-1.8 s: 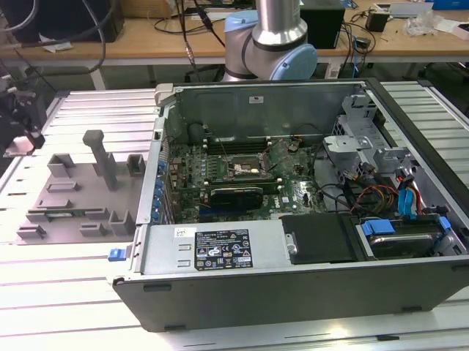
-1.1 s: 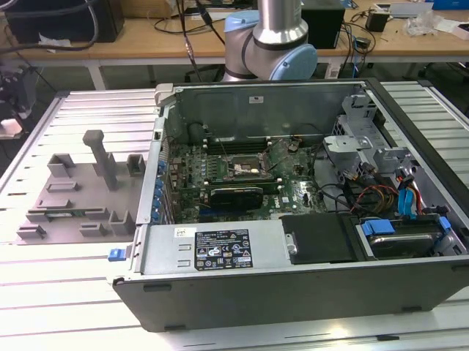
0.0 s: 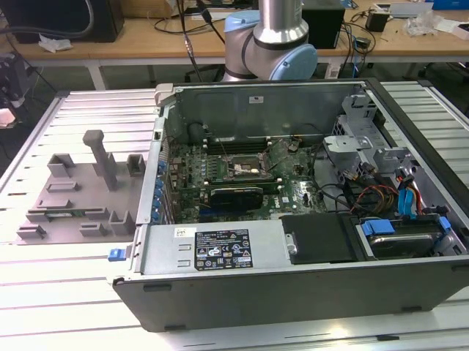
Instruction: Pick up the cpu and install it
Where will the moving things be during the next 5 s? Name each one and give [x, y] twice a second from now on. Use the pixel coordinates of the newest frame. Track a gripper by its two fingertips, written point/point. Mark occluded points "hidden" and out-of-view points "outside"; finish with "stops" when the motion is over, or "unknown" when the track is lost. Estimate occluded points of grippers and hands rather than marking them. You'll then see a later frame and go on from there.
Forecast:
square silver CPU: [0, 118] [0, 117] [0, 115] [0, 113] [9, 112] [17, 112] [26, 111] [36, 111] [48, 110] [61, 109] [77, 109]
gripper: [24, 125]/outside [24, 125]/outside [22, 121]/outside [21, 120]/outside [26, 120]/outside [36, 119]/[6, 121] [49, 119]/[19, 120] [59, 118]/[29, 119] [69, 118]/[40, 119] [80, 117]/[51, 119] [94, 117]/[65, 118]

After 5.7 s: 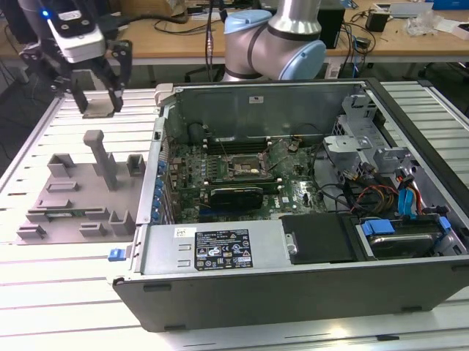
square silver CPU: [99, 108] [117, 108] [136, 107] [154, 106] [169, 105] [183, 105] [198, 104] [202, 106] [210, 109] [219, 112] [224, 116]
gripper: [115, 116]/[86, 117] [133, 115]/[104, 116] [148, 114]/[119, 115] [169, 113]/[140, 115] [184, 113]/[155, 114] [201, 112]/[173, 113] [213, 111]/[185, 113] [216, 112]/[188, 113] [223, 115]/[195, 116] [233, 118]/[206, 120] [241, 122]/[214, 123]

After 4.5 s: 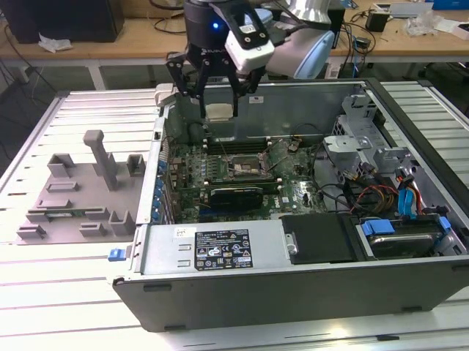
square silver CPU: [219, 112] [224, 116] [229, 121] [233, 124] [238, 129] [243, 133] [244, 137] [245, 142] [244, 145] stops
gripper: [233, 118]/[206, 120] [241, 122]/[214, 123] [243, 126]/[217, 127] [246, 130]/[221, 131] [250, 134]/[226, 135] [255, 137]/[230, 138] [257, 141]/[233, 142] [256, 146]/[233, 147] [256, 148]/[233, 149] stops

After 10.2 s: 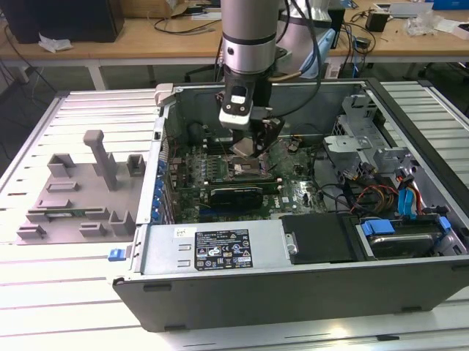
square silver CPU: [244, 148] [244, 148] [245, 148] [245, 148] [245, 148] [245, 148] [245, 148] [245, 151] [245, 154] [245, 157] [245, 159]
gripper: [257, 157]/[240, 146] [256, 158]/[241, 146] [256, 159]/[243, 145] [255, 160]/[245, 145] [254, 161]/[246, 145] [253, 161]/[248, 146] [252, 162]/[249, 146] [252, 164]/[249, 148] [251, 165]/[248, 149] [251, 167]/[248, 152] [250, 170]/[248, 154]

